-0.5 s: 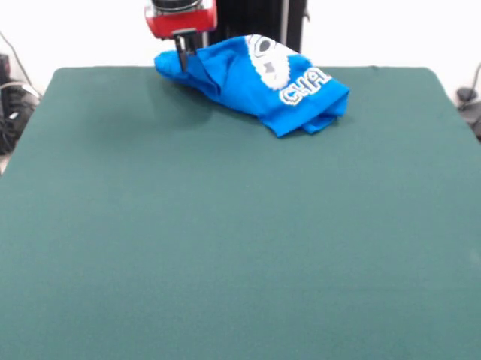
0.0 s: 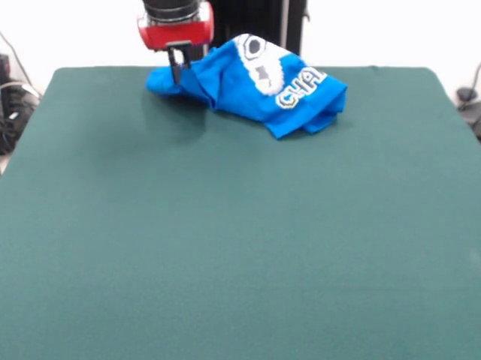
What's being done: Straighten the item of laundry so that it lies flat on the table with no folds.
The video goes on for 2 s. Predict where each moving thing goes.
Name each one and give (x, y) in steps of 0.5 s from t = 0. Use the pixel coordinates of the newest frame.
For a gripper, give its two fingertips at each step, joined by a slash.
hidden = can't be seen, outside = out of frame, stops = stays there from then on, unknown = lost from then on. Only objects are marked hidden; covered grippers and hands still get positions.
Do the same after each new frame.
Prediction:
blue printed T-shirt: (256, 83) (246, 91) (241, 96) (241, 99) (240, 104)
gripper: (187, 89)/(187, 89) (176, 105)/(176, 105) (169, 109)/(169, 109) (174, 110)/(174, 110) (172, 130)/(172, 130)

